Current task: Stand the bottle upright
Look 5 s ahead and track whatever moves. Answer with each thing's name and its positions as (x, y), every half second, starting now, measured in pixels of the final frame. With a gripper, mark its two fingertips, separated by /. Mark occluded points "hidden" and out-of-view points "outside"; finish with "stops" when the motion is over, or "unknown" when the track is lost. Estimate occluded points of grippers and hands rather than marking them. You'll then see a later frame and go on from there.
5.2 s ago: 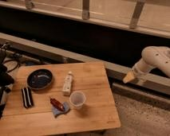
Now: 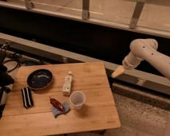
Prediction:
robot's right gripper: (113, 75)/(129, 67) (111, 74)/(126, 65) (110, 74)/(125, 65) (108, 73)/(123, 66) (97, 75)/(113, 69) (97, 74)/(113, 68) (95, 74)/(110, 67) (91, 73)/(106, 66) (93, 73)/(107, 66) (88, 72)/(103, 64) (87, 72)/(102, 63)

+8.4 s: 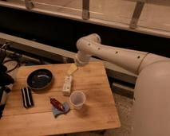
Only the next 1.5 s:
robot's right gripper: (70, 74)/(85, 64) (67, 75)/(83, 64) (65, 76)/(81, 64) (64, 73)/(80, 64)

